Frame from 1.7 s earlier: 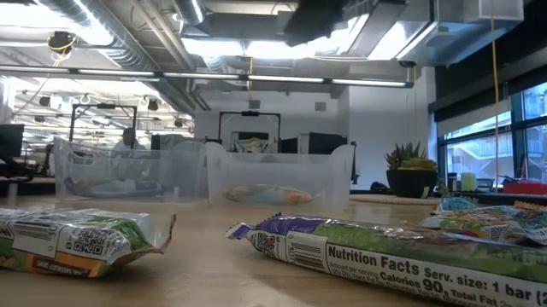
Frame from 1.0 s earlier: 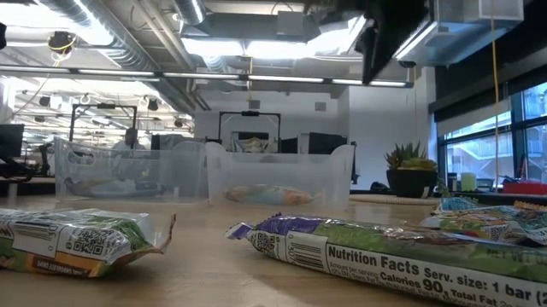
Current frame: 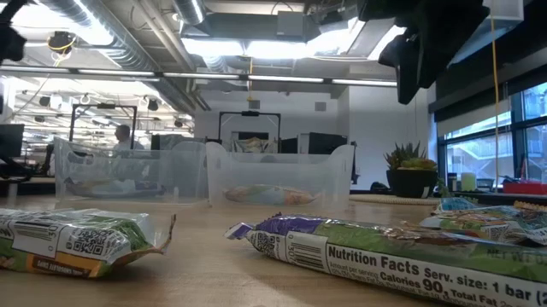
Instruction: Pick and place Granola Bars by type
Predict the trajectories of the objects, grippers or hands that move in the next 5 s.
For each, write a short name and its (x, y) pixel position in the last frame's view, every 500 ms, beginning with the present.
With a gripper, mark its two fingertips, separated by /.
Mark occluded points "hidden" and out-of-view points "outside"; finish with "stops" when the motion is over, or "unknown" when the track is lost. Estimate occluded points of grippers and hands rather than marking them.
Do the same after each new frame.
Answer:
silver and blue granola bar: hidden (53, 89) (137, 83) (230, 101) (246, 145) (248, 153) hidden hidden hidden hidden hidden
robot's left gripper: outside outside (193, 76)/(191, 76) (265, 90)/(267, 90) (256, 153)/(258, 153) (252, 166)/(253, 167) (252, 164)/(255, 167) (258, 135)/(262, 139) (263, 49)/(266, 40) (230, 9)/outside outside
robot's right gripper: (424, 89)/(405, 104) (424, 89)/(405, 104) (427, 88)/(412, 105) (430, 65)/(417, 87) (429, 65)/(419, 87) (451, 60)/(432, 84) (469, 55)/(441, 79) (459, 77)/(430, 87) (479, 151)/(435, 149) (483, 196)/(433, 187) (478, 225)/(431, 216)

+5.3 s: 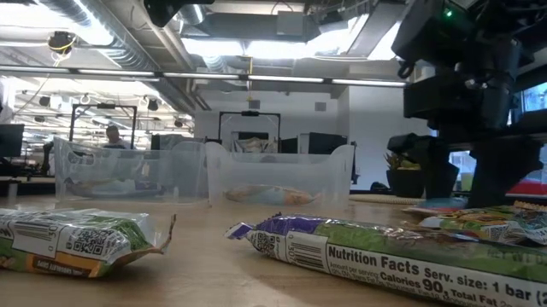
blue and red granola bar: (449, 208) (379, 136) (310, 64) (264, 41) (253, 93) (243, 145) hidden hidden hidden hidden hidden
robot's right gripper: (475, 232)/(437, 225) (438, 198)/(422, 198) (295, 39)/(291, 45) (246, 60)/(249, 61) (240, 148)/(243, 148) (242, 153)/(245, 153) (242, 149)/(248, 149) (276, 83)/(279, 88) (377, 41)/(365, 56) (493, 72)/(453, 94) (517, 178)/(464, 183)

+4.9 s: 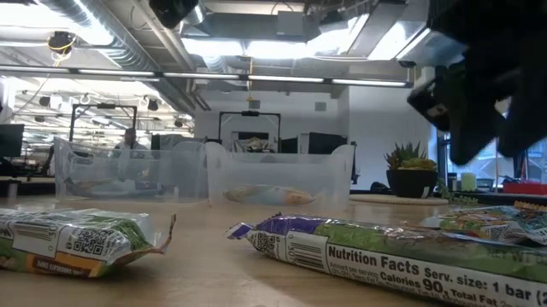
green and yellow granola bar: (494, 224) (494, 224) (494, 224) (494, 224) (489, 225) (482, 226) (475, 227) stops
robot's left gripper: outside (227, 42)/outside (224, 84)/(202, 47) (224, 82)/(203, 44) (223, 82)/(204, 44) (223, 82)/(203, 43) (196, 17)/outside outside outside stops
robot's right gripper: (506, 155)/(459, 163) outside/(459, 241) outside/(455, 241) (545, 262)/(452, 240) (507, 253)/(456, 240) (501, 252)/(463, 242) (428, 120)/(403, 126) (417, 84)/(392, 95) (471, 73)/(416, 96) (489, 209)/(409, 195) (478, 280)/(429, 257)

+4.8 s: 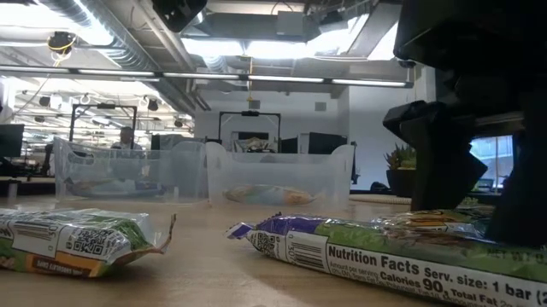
green and yellow granola bar: (475, 227) (477, 225) (369, 111) (302, 128) (287, 153) (268, 193) stops
robot's left gripper: outside outside outside outside outside outside outside (170, 24)/outside (133, 131)/(49, 119) (71, 244)/outside (55, 258)/outside
robot's right gripper: (492, 285)/(419, 251) (459, 271)/(436, 260) (353, 105)/(347, 109) (275, 121)/(277, 122) (275, 158)/(277, 157) (276, 151)/(279, 149) (308, 75)/(306, 85) (353, 40)/(347, 61) (360, 74)/(355, 91) stops

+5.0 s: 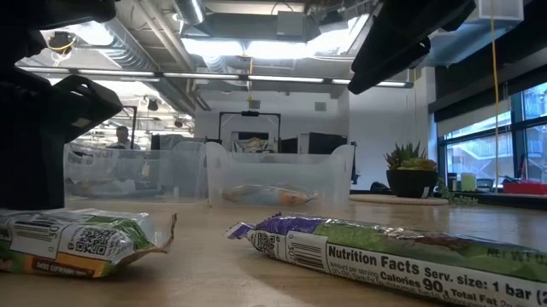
green and orange granola bar: (72, 242) (140, 196) (209, 151) (278, 105) (271, 152) (270, 160) (267, 177) (267, 184) stops
robot's left gripper: (55, 258)/outside (87, 226)/(63, 235) (264, 42)/(264, 37) (279, 107)/(281, 106) (274, 166)/(276, 167) (274, 168)/(276, 169) (274, 163)/(279, 164) (280, 126)/(291, 114) outside (350, 45)/outside (384, 179)/(361, 176)
robot's right gripper: (359, 75)/(354, 93) (357, 76)/(352, 92) (366, 88)/(360, 100) (382, 92)/(374, 104) (387, 98)/(379, 108) (387, 98)/(380, 109) (390, 101)/(382, 111) (446, 103)/(424, 109) (482, 112)/(456, 116) (472, 109)/(449, 114) (472, 108)/(449, 113)

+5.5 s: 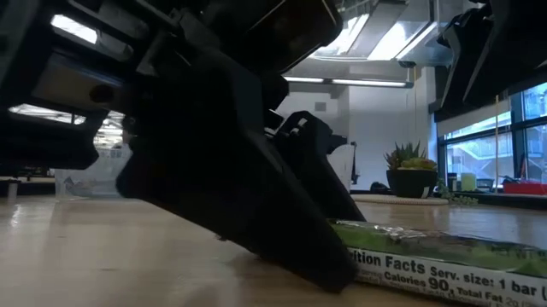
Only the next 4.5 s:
green and purple granola bar: (398, 258) (345, 163) (279, 73) (201, 59) (158, 122) (150, 155) (145, 183) (144, 189) stops
robot's left gripper: (360, 265)/(331, 294) (344, 255)/(330, 264) (243, 52)/(232, 36) (182, 63)/(179, 57) (152, 138)/(153, 135) (154, 138)/(156, 137) (145, 145)/(146, 142) (163, 103)/(161, 94) (168, 106)/(160, 89) (163, 69)/(157, 51)
robot's right gripper: (472, 108)/(449, 113) (471, 108)/(449, 113) (454, 106)/(436, 109) (422, 101)/(411, 100) (371, 110)/(374, 109) (356, 116)/(363, 115) (350, 113)/(358, 113) (338, 90)/(346, 93) (346, 103)/(351, 108) (388, 60)/(386, 79)

